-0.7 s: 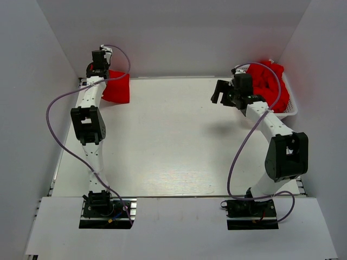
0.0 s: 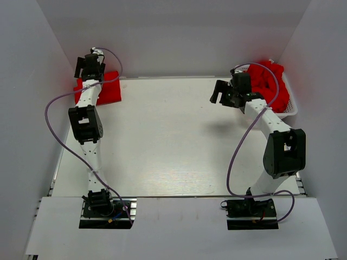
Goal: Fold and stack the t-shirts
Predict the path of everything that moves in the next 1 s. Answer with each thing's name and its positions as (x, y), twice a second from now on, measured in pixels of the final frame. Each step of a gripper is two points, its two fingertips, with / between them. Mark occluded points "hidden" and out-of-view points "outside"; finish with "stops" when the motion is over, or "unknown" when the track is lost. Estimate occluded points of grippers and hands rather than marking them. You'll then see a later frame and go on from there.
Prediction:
robot's left gripper: (77, 73)/(93, 77) (91, 71)/(107, 72) (136, 116)/(153, 116)
robot's right gripper: (211, 99)/(226, 102) (215, 103)/(230, 106) (218, 116)/(234, 119)

